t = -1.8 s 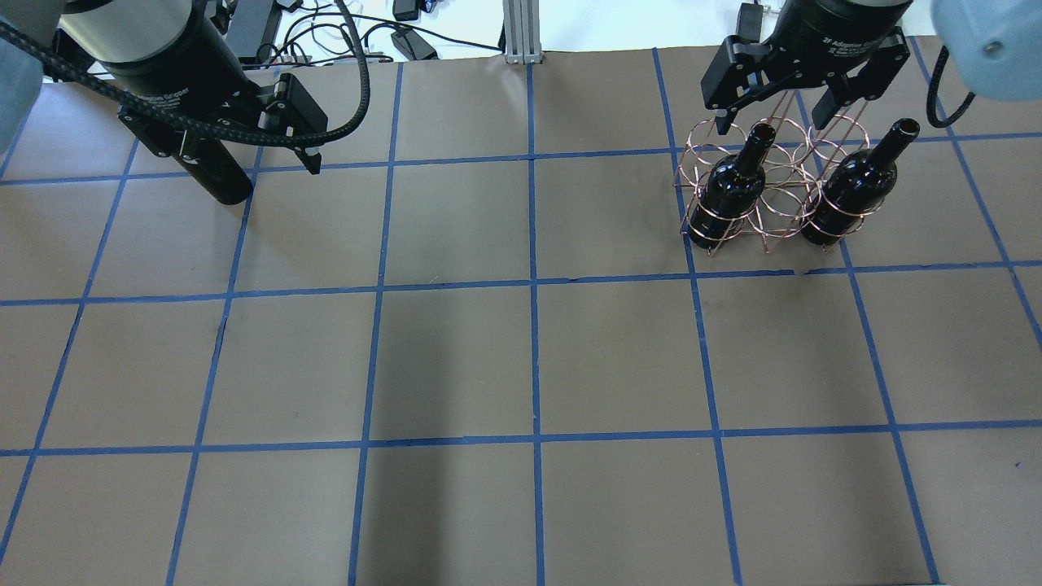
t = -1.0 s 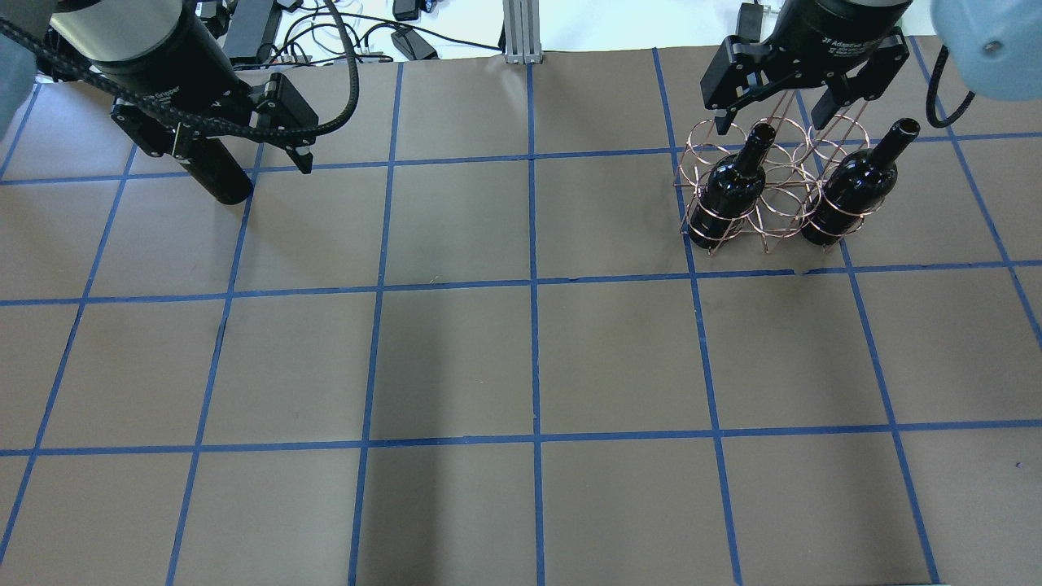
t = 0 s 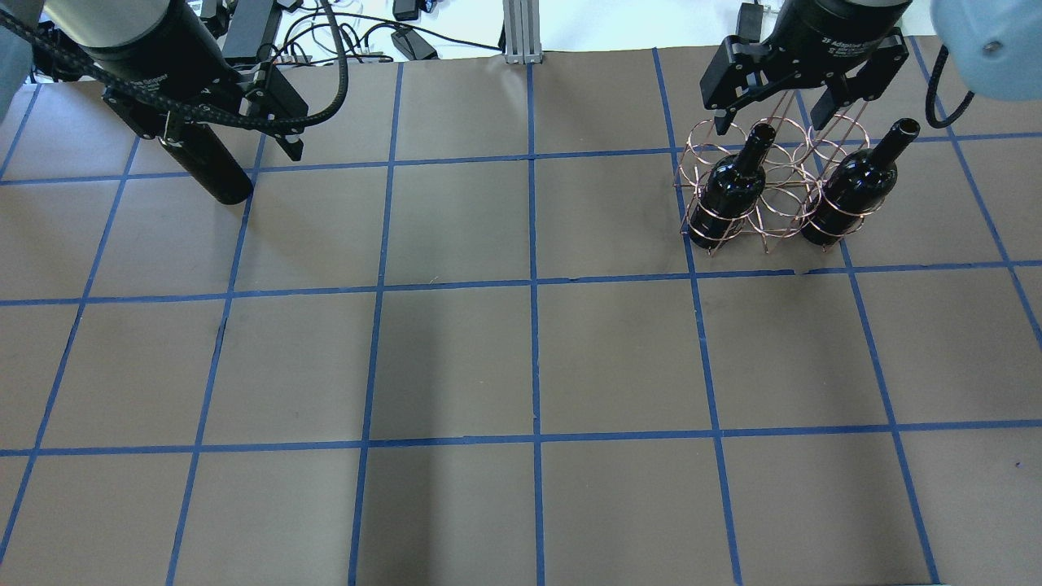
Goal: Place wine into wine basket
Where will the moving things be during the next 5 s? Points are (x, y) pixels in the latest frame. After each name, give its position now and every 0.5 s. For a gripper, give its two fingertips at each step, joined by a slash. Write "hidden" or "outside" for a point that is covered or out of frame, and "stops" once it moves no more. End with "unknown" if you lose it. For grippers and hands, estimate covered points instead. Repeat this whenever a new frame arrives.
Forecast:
dark wine bottle: (199, 150) (199, 150) (199, 150) (199, 150) (199, 150) (199, 150) (199, 149) (207, 142) (214, 135) (283, 155) (388, 197)
robot's left gripper: (211, 156)/(294, 153) (134, 92)/(211, 93) (94, 80)/(160, 80) (107, 85)/(167, 85) (125, 88)/(181, 88) (143, 96)/(183, 97) (148, 99)/(178, 101) (153, 101)/(175, 102) (152, 87)/(172, 89) (231, 94)/(254, 94) (360, 144)/(385, 143)

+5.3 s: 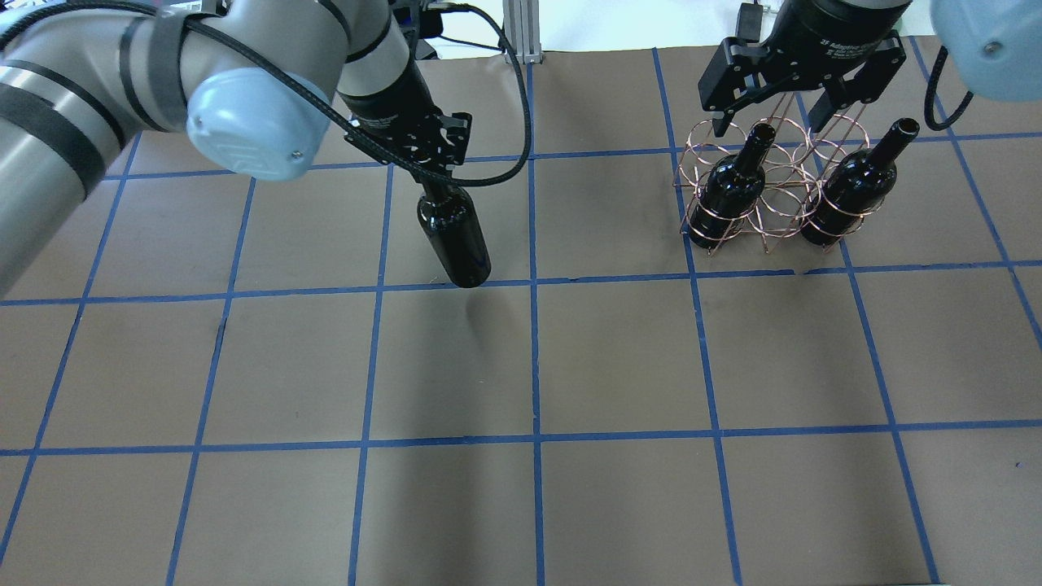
dark wine bottle: (451, 228) (499, 250) (503, 261) (502, 274) stops
robot's left gripper: (424, 178)/(448, 178) (475, 205)/(499, 207) (478, 218)/(502, 220) (477, 230)/(501, 232) (467, 230)/(505, 233) (394, 188)/(469, 187) (234, 148)/(312, 138) (175, 151)/(253, 141) (177, 157)/(255, 146) (175, 162)/(252, 151) (181, 171)/(257, 160)
robot's right gripper: (721, 130)/(810, 126) (721, 130)/(810, 126) (721, 130)/(809, 126) (721, 130)/(810, 126) (721, 131)/(809, 127) (721, 131)/(809, 127) (721, 126)/(810, 122) (670, 111)/(757, 114) (541, 152)/(623, 153) (482, 203)/(557, 200) (474, 235)/(541, 230)

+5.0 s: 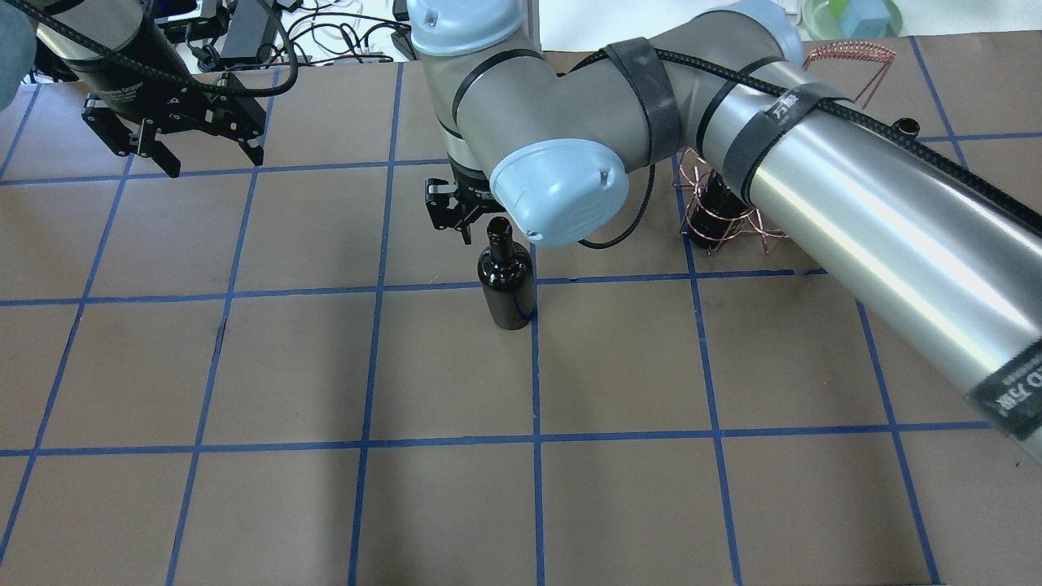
dark wine bottle: (506, 278) (506, 278) (506, 278) (512, 271) (520, 261) (528, 251) (623, 226) (723, 195) (796, 166) (841, 142) (829, 141)
robot's right gripper: (474, 237)/(540, 232) (484, 255)/(536, 251) (493, 250)/(525, 248) (492, 244)/(525, 242) (495, 242)/(520, 241) (502, 227)/(528, 225) (607, 178)/(635, 175) (765, 147)/(796, 142) (868, 123)/(899, 118) (873, 73)/(903, 70) (858, 81)/(887, 78)

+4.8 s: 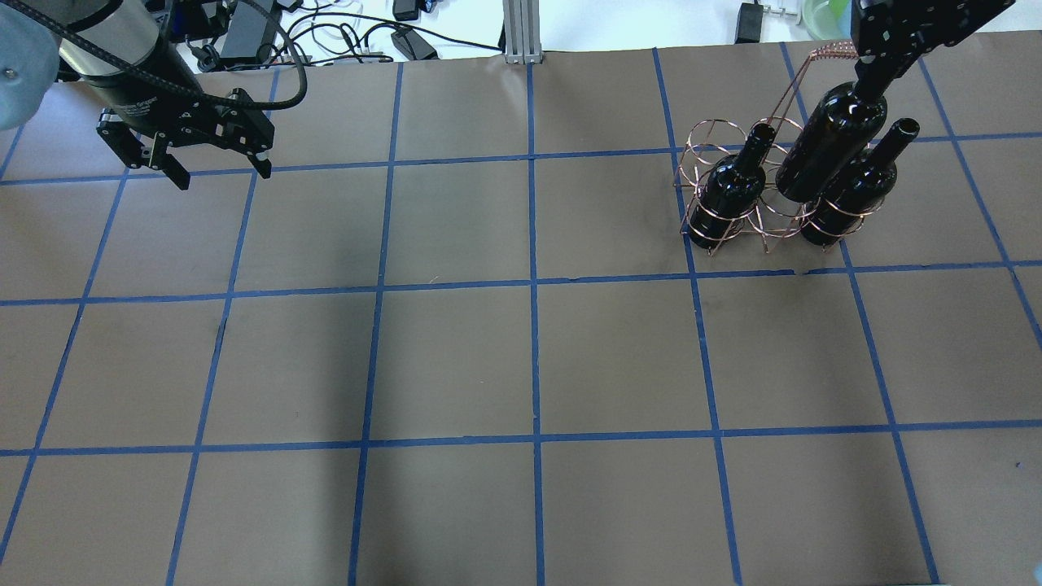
dark wine bottle: (834, 135) (823, 147) (812, 162) (803, 174) (795, 186) stops
robot's left gripper: (191, 184)/(265, 173) (191, 184)/(266, 173) (191, 184)/(266, 173) (195, 183)/(270, 171) (198, 179)/(273, 168) (194, 178)/(270, 167) (193, 177)/(269, 167) (192, 173)/(270, 162) (213, 167)/(293, 161) stops
robot's right gripper: (865, 73)/(895, 70) (854, 86)/(882, 83) (841, 101)/(868, 98) (824, 122)/(849, 120) (822, 118)/(855, 115) (841, 89)/(927, 78) (824, 132)/(924, 124) (738, 135)/(835, 128) (727, 126)/(820, 119) (723, 133)/(814, 127) (718, 138)/(809, 133)

